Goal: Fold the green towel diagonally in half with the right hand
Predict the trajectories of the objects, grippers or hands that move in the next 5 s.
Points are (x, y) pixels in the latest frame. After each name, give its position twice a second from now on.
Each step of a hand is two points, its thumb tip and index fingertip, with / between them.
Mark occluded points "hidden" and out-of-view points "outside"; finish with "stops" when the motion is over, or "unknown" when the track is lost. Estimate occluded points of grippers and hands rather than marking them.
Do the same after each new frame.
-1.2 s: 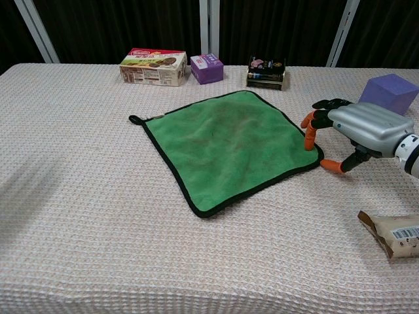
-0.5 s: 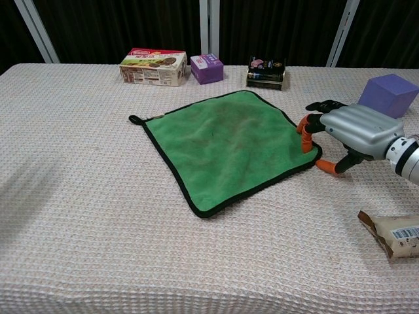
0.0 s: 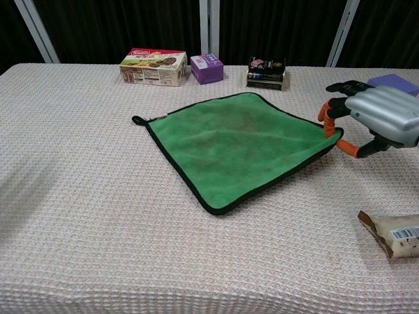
green towel: (236, 145) (254, 149) (234, 145) (225, 143) (225, 142) (225, 142) (225, 142) (226, 141) (228, 136) (225, 138) (222, 147)
right robot hand: (337, 142)/(329, 136) (340, 121)/(332, 117) (233, 105)/(226, 102) (200, 113)/(188, 104) (216, 108)/(173, 53) (271, 92)/(238, 61) (278, 93)/(257, 77) (271, 91)/(261, 83) (270, 78)/(261, 70) (247, 79)/(239, 74) (246, 121)/(234, 118)

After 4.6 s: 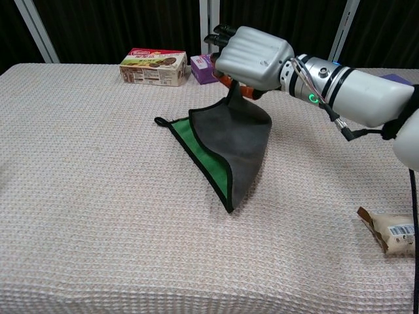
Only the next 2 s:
green towel: (225, 141) (221, 149) (223, 157) stops
right robot hand: (240, 90)/(232, 86) (247, 133)/(235, 130) (249, 164)/(236, 161) (266, 187)/(177, 152) (364, 105)/(312, 24)

